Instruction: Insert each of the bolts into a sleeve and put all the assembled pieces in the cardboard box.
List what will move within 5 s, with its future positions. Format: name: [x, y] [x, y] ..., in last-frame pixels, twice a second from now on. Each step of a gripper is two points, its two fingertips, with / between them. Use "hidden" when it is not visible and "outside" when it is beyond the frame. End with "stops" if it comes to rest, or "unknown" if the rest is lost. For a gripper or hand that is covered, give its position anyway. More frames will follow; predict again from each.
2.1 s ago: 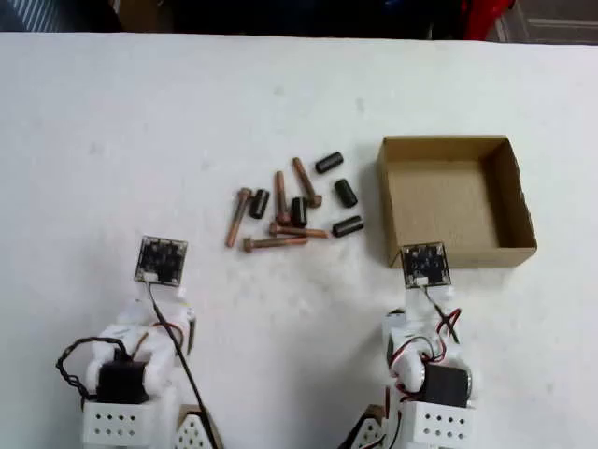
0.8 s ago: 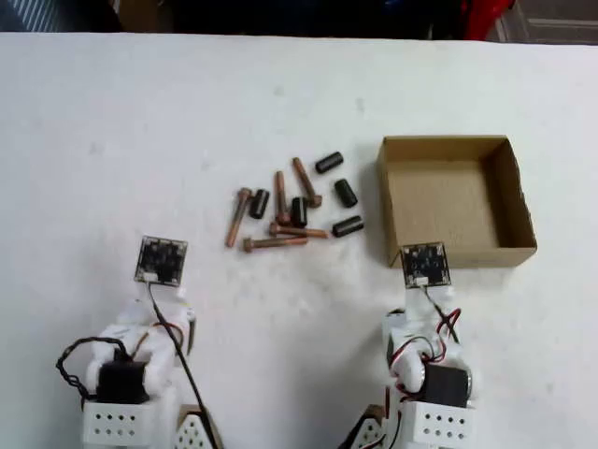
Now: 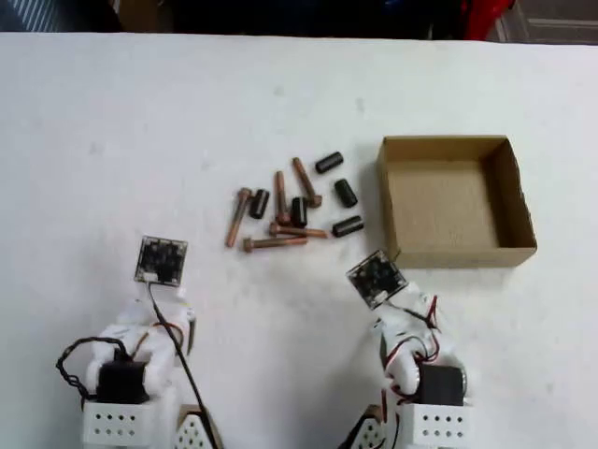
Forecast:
black sleeve: [346, 193] [346, 193] [346, 193] [346, 193] hidden [346, 193] [349, 193] [353, 189] [360, 173] hidden hidden
right gripper: [393, 319]/[403, 313] [392, 324]/[418, 305] [397, 303]/[428, 282] [370, 249]/[400, 228] [346, 211]/[375, 193] [339, 198]/[364, 183] [341, 197]/[360, 186] [344, 191]/[360, 183] [353, 175]/[369, 166] [360, 190]/[376, 180] [354, 235]/[371, 224]

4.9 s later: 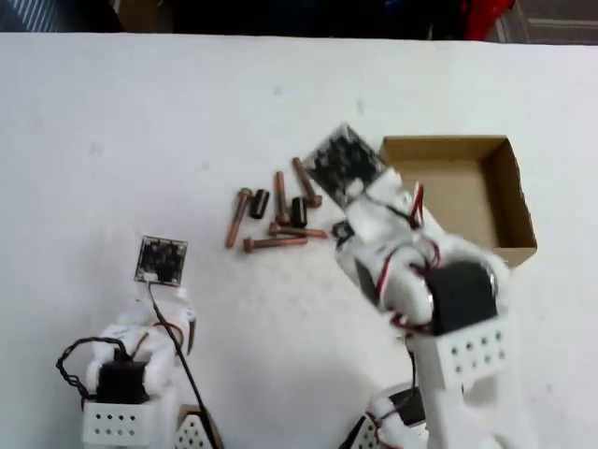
copper bolt: [238, 217] [238, 217] [238, 217] [238, 217] [238, 217] [238, 217] [238, 217] [238, 217] [238, 217] [236, 215] [227, 205]
left gripper: [165, 315]/[175, 317] [165, 315]/[175, 317] [165, 315]/[175, 317] [164, 313]/[173, 315] [158, 299]/[169, 302] [169, 272]/[184, 276] [179, 244]/[200, 251] [211, 215]/[238, 224] [225, 195]/[251, 204] [229, 195]/[251, 203] [226, 191]/[240, 198]
right gripper: [355, 227]/[372, 216] [349, 268]/[367, 255] [343, 275]/[360, 263] [337, 275]/[354, 262] [335, 276]/[352, 264] [335, 274]/[353, 263] [335, 272]/[354, 262] [335, 272]/[353, 263] [335, 272]/[353, 263] [334, 272]/[352, 262] [330, 269]/[348, 260]

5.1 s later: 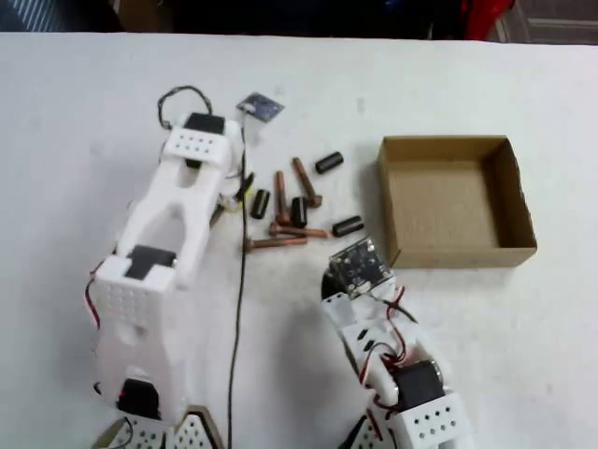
black sleeve: hidden [302, 267] [268, 268] [266, 259] [264, 250] [264, 247] [265, 250] [264, 251] hidden hidden hidden
copper bolt: [225, 203] [203, 199] [183, 234] [207, 215] [230, 196] [241, 194] [245, 203] [248, 215] [257, 233] [260, 244] [260, 244]
left gripper: [225, 190]/[237, 196] [206, 179]/[220, 185] [184, 213]/[198, 220] [202, 197]/[219, 203] [219, 181]/[240, 186] [229, 180]/[251, 186] [233, 188]/[256, 194] [235, 200]/[259, 205] [245, 218]/[267, 223] [248, 229]/[270, 235] [248, 229]/[271, 235]
right gripper: [329, 268]/[348, 259] [287, 268]/[304, 254] [253, 267]/[272, 250] [252, 260]/[271, 241] [250, 253]/[270, 233] [249, 251]/[269, 230] [248, 253]/[267, 231] [248, 255]/[267, 233] [249, 255]/[268, 234] [250, 259]/[271, 239] [250, 259]/[271, 239]

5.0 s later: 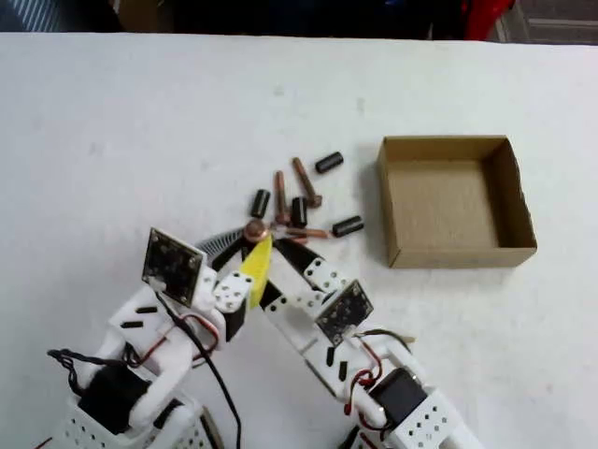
black sleeve: hidden [260, 255] [262, 256] [269, 259] [321, 245] [384, 227] hidden hidden hidden [430, 194] [431, 192]
copper bolt: [260, 244] [261, 256] [263, 259] [270, 262] [321, 249] [384, 231] hidden hidden hidden hidden hidden
left gripper: [248, 229]/[271, 235] [237, 221]/[288, 240] [214, 208]/[257, 228] [162, 212]/[174, 217] [148, 222]/[153, 223] [143, 233]/[149, 234] [147, 253]/[154, 253] [152, 266]/[160, 266] [153, 269]/[161, 269] stops
right gripper: [250, 259]/[271, 239] [247, 258]/[268, 239] [247, 257]/[269, 238] [253, 258]/[275, 239] [305, 243]/[329, 227] [370, 224]/[395, 211] [415, 207]/[438, 199] [427, 199]/[449, 193] [424, 197]/[449, 190] [421, 195]/[449, 188] [376, 202]/[404, 192]

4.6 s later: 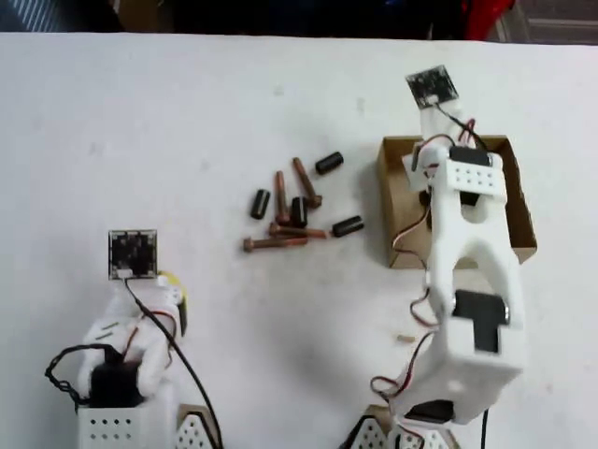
black sleeve: [299, 211] hidden hidden [299, 211] [299, 212] [299, 213] [299, 214] [299, 216] [302, 218] [304, 221] [308, 219]
right gripper: [420, 195]/[449, 187] [364, 203]/[393, 193] [308, 212]/[336, 199] [295, 214]/[322, 203] [291, 216]/[316, 208] [288, 218]/[312, 213] [289, 218]/[313, 215] [288, 219]/[312, 216] [291, 221]/[312, 218] [294, 223]/[312, 220] [299, 220]/[317, 217]

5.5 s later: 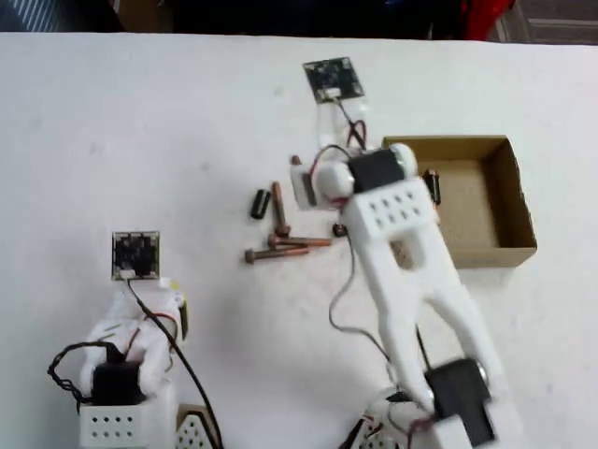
black sleeve: hidden [376, 227] [367, 231] [347, 238] [339, 241] [341, 241] [342, 241] [342, 241] [342, 241] [346, 240] [353, 239]
left gripper: [157, 282]/[165, 282] [157, 282]/[165, 282] [157, 282]/[165, 282] [158, 279]/[167, 279] [169, 278]/[178, 279] [187, 280]/[195, 283] [208, 276]/[216, 282] [236, 266]/[242, 275] [240, 257]/[251, 273] [242, 249]/[255, 271] [247, 244]/[258, 267]
right gripper: [321, 202]/[340, 198] [350, 218]/[372, 207] [352, 233]/[375, 219] [333, 239]/[357, 227] [326, 241]/[349, 230] [328, 239]/[352, 230] [329, 239]/[353, 230] [329, 239]/[353, 230] [329, 239]/[353, 230] [333, 237]/[357, 228] [338, 234]/[363, 225]

